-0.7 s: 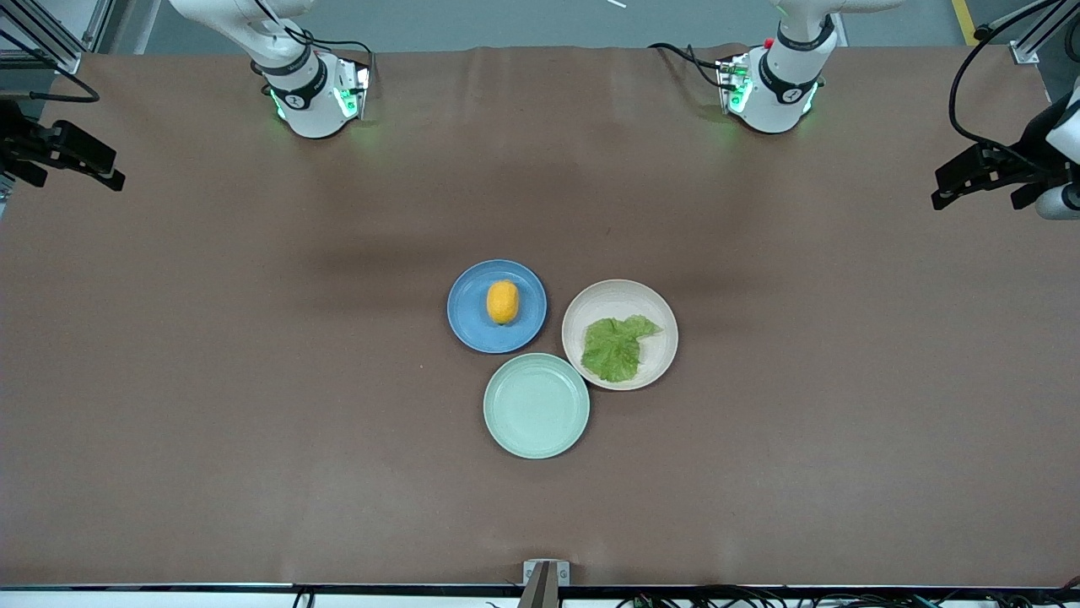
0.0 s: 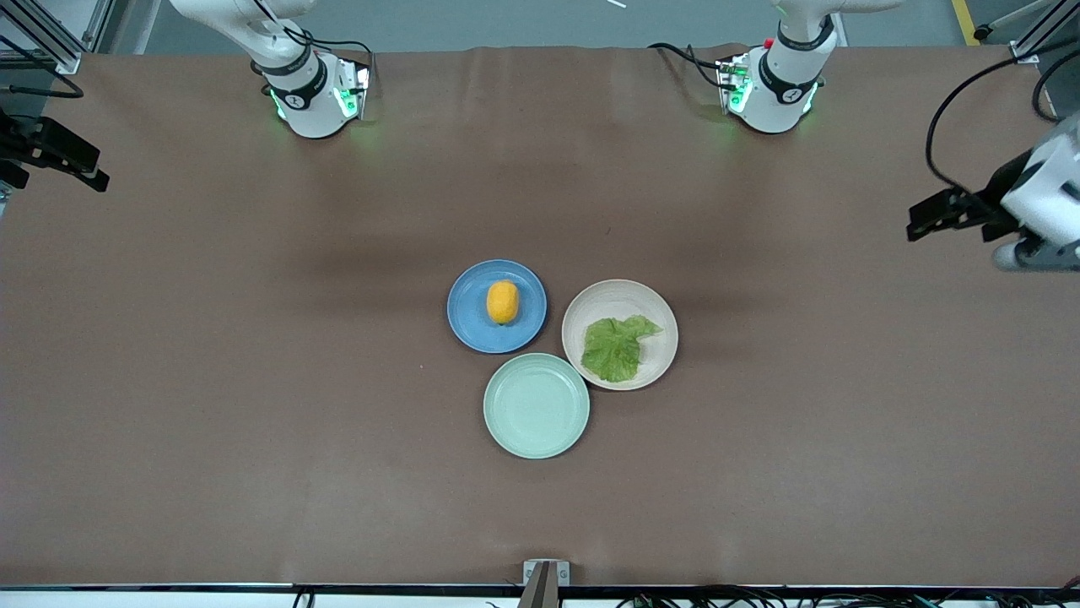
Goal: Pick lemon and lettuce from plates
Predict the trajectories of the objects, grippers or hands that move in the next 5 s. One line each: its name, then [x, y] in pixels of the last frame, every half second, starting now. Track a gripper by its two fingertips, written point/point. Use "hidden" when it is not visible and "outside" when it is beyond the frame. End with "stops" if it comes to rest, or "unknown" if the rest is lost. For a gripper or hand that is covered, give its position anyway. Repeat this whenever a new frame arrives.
yellow lemon: [503, 302] [503, 302] [503, 302] [503, 302] [503, 302] [503, 301] [466, 292] [403, 278] [268, 295] [238, 319] [254, 338]
green lettuce leaf: [616, 346] [616, 346] [616, 346] [616, 346] [617, 345] [619, 347] [685, 355] [797, 364] [801, 376] stops
robot's left gripper: [911, 236]/[979, 236] [813, 306]/[870, 301] [690, 348]/[736, 328] [626, 367]/[658, 337] [616, 359]/[636, 333] [625, 352]/[628, 348] [679, 351]/[680, 349] [825, 370]/[826, 368] [813, 382]/[821, 371] [856, 387]/[890, 354] [904, 296]/[960, 276]
robot's right gripper: [30, 182]/[104, 185] [115, 239]/[183, 239] [308, 259]/[369, 260] [436, 274]/[486, 276] [473, 290]/[518, 291] [477, 304]/[520, 305] [487, 307]/[514, 308] [417, 285]/[450, 286] [243, 299]/[276, 299] [219, 321]/[249, 322] [242, 344]/[269, 344]

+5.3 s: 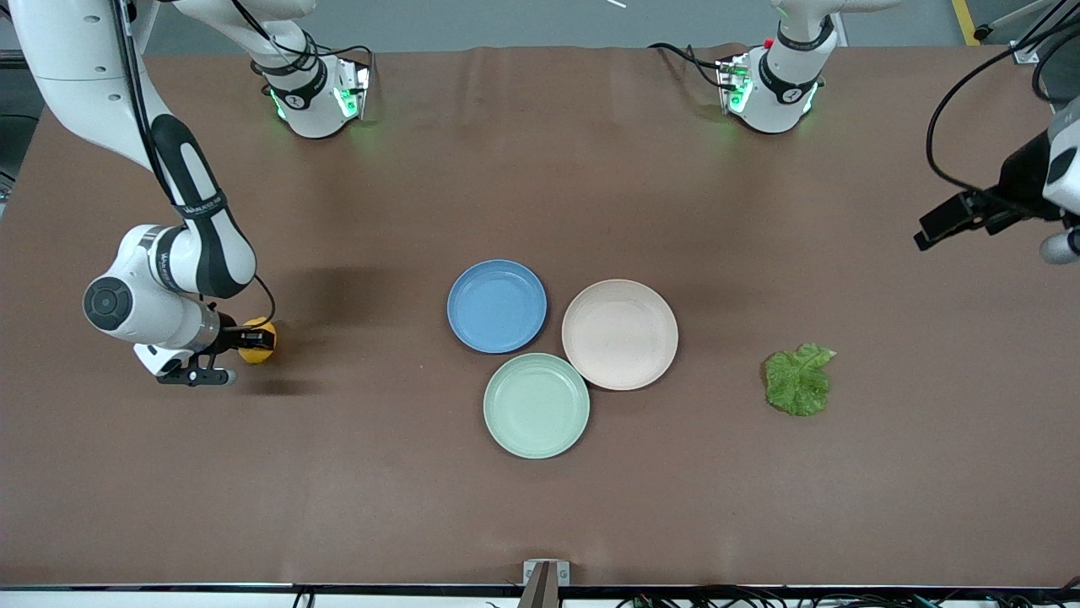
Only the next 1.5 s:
robot's left gripper: [921, 244]/[984, 229] [922, 208]/[990, 196] [916, 202]/[987, 194] [920, 199]/[991, 191]
robot's right gripper: [241, 345]/[269, 345] [180, 310]/[229, 309] [70, 227]/[133, 224] outside/[54, 211]

